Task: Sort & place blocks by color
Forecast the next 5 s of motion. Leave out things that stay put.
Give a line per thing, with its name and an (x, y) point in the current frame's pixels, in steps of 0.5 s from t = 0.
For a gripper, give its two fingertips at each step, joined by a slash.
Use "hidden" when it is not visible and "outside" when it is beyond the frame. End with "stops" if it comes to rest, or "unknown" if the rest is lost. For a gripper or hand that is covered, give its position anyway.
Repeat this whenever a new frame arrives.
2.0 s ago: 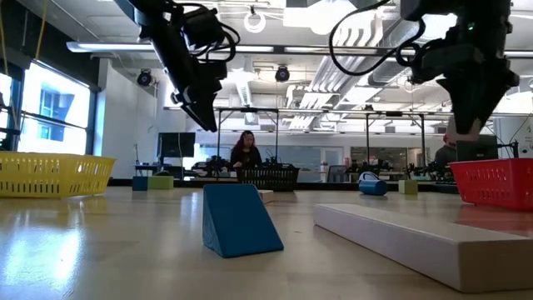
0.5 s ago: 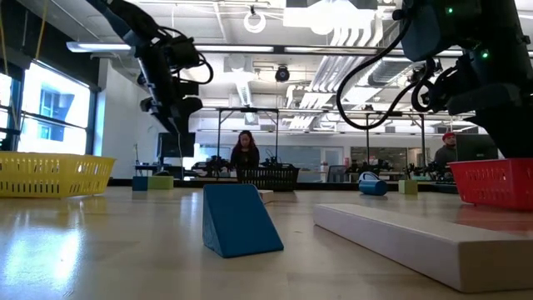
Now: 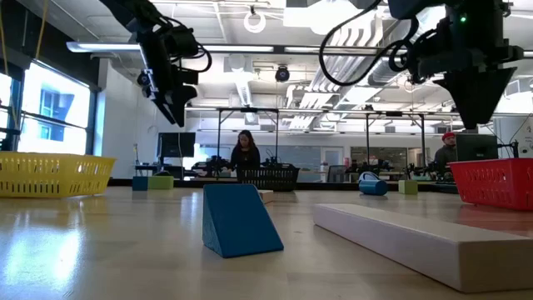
green rectangular block: (161, 182) (161, 182) (161, 182) (161, 182) (161, 182) (161, 182) (161, 182) (161, 182) (180, 163) (235, 131) (249, 136)
robot's left gripper: (174, 124)/(180, 127) (168, 133)/(165, 135) (160, 147)/(155, 151) (156, 166)/(150, 170) (157, 174)/(151, 179) (159, 174)/(153, 179) (159, 185)/(154, 190) (160, 188)/(160, 188) (184, 167)/(184, 167) (244, 134)/(244, 134) (267, 125)/(267, 125)
robot's right gripper: (472, 129)/(484, 123) (463, 127)/(475, 122) (455, 127)/(466, 122) (452, 127)/(464, 122) (449, 127)/(462, 123) (445, 127)/(458, 124) (443, 127)/(456, 124) (443, 127)/(456, 124) (442, 127)/(455, 124) (430, 127)/(443, 125) (423, 126)/(436, 125)

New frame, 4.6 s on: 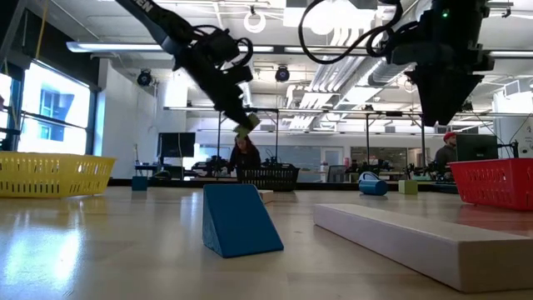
green rectangular block: (247, 125) (250, 138) (253, 151) hidden hidden hidden hidden hidden hidden hidden hidden
blue cylinder block: (373, 187) (373, 187) (373, 187) (373, 187) (373, 187) (373, 187) (373, 187) (373, 187) (373, 187) (373, 187) (358, 171)
robot's left gripper: (253, 127)/(253, 128) (265, 134)/(265, 134) (259, 161)/(259, 162) (260, 155)/(263, 157) (261, 140)/(263, 142) (259, 109)/(261, 109) (241, 89)/(241, 86) (241, 62)/(238, 56) (242, 57)/(237, 49) (241, 64)/(239, 59) (234, 77)/(233, 76)
robot's right gripper: (428, 127)/(441, 125) (422, 126)/(436, 125) (420, 126)/(433, 125) (417, 125)/(431, 125) (403, 125)/(417, 124) (391, 134)/(404, 132) (371, 139)/(384, 139) (364, 154)/(378, 154) (368, 186)/(382, 183) (374, 192)/(380, 190) (363, 180)/(368, 179)

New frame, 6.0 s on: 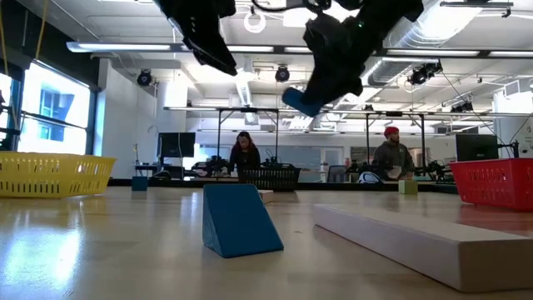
blue cylinder block: (301, 102) (274, 66) (260, 43) (259, 40) (246, 55) (183, 83) (105, 94) (60, 110) (38, 130) (43, 147) hidden
robot's left gripper: (237, 74)/(235, 66) (249, 58)/(246, 48) (260, 41)/(259, 28) (262, 41)/(262, 32) (257, 50)/(256, 45) (189, 86)/(187, 82) (104, 96)/(100, 93) (66, 103)/(61, 101) (48, 130)/(42, 130) (56, 143)/(48, 145) (54, 142)/(41, 144)
robot's right gripper: (303, 104)/(307, 108) (272, 65)/(274, 71) (260, 43)/(262, 50) (259, 41)/(261, 47) (259, 41)/(263, 53) (264, 49)/(268, 61) (267, 55)/(271, 66) (269, 60)/(274, 71) (269, 61)/(274, 72) (268, 86)/(274, 96) (266, 109)/(272, 116)

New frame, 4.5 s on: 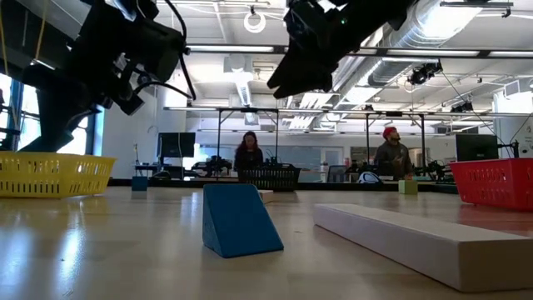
robot's left gripper: (56, 143)/(48, 145) (54, 142)/(41, 144) (102, 119)/(91, 116) (154, 105)/(149, 99) (204, 92)/(203, 83) (172, 102)/(171, 95) stops
robot's right gripper: (268, 86)/(274, 96) (266, 109)/(272, 116) (252, 85)/(253, 91) (251, 78)/(251, 83) (269, 103)/(267, 105) (258, 119)/(250, 119) (264, 160)/(246, 152) (265, 177)/(245, 165) (264, 203)/(244, 190) (265, 200)/(248, 189) (280, 205)/(263, 198)

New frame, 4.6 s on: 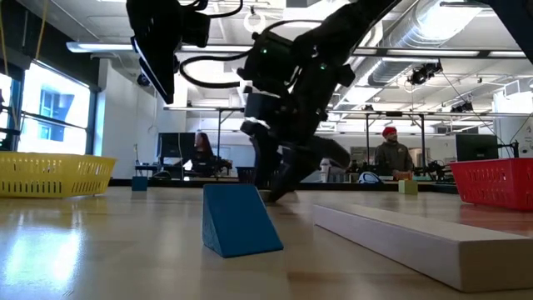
flat beige wooden block: (257, 197) (259, 198) (251, 198) (248, 198) (248, 198) (262, 194) (329, 170) (396, 146) hidden hidden hidden
robot's right gripper: (272, 202)/(256, 193) (278, 204)/(263, 198) (264, 191)/(257, 191) (247, 187)/(248, 189) (248, 200)/(250, 198) (267, 197)/(268, 195) (325, 160)/(326, 157) (401, 148)/(403, 144) (450, 137)/(455, 137) (511, 151)/(516, 151) outside

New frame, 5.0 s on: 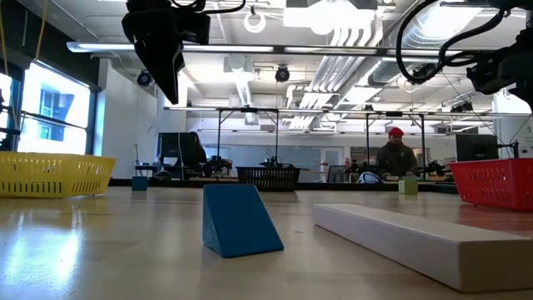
blue cube block: (140, 183) (140, 183) (140, 183) (140, 183) (140, 183) (140, 183) (140, 183) (140, 183) (140, 172) (120, 147) (74, 130)
robot's left gripper: (177, 104)/(174, 100) (179, 104)/(176, 103) (170, 116)/(175, 117) (155, 139)/(160, 142) (151, 158)/(155, 161) (147, 166)/(151, 170) (139, 175)/(142, 179) (136, 183)/(138, 187) (137, 178)/(138, 180) (128, 134)/(128, 134) (76, 126)/(76, 124)
robot's right gripper: outside (512, 147)/(529, 150) (446, 102)/(458, 113) (438, 99)/(450, 109) (436, 98)/(448, 108) (435, 98)/(447, 108) (435, 97)/(447, 108) (435, 97)/(447, 108) (433, 97)/(445, 107) (429, 95)/(442, 106) (424, 93)/(437, 103)

